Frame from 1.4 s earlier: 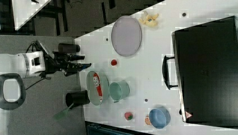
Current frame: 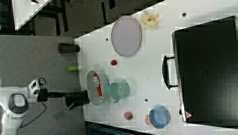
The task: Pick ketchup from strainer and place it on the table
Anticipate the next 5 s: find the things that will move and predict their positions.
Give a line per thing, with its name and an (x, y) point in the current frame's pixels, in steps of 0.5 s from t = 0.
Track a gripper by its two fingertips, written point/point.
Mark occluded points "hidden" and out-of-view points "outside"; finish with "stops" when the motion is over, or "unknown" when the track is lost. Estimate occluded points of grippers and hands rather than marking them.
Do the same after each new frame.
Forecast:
red ketchup bottle: (98, 86) (98, 86) (98, 86) (98, 86) (96, 85) (85, 83) (73, 78) (93, 63) (114, 51) (131, 53) (137, 65)
black robot gripper: (74, 95)/(73, 94) (85, 92)/(83, 91) (95, 88)/(93, 88) (102, 90)/(100, 89) (101, 89)/(99, 88) (91, 87)/(88, 87) (80, 83)/(75, 83) (99, 70)/(93, 68) (120, 60)/(111, 57) (136, 62)/(128, 58) (140, 70)/(134, 67)

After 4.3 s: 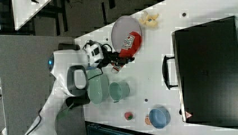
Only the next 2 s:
red ketchup bottle: (128, 49) (135, 61) (141, 73) (145, 80) (145, 80)
black robot gripper: (134, 59)/(126, 55) (139, 67)/(131, 64) (143, 75)/(137, 72) (138, 74)/(130, 71) (128, 69)/(118, 63)

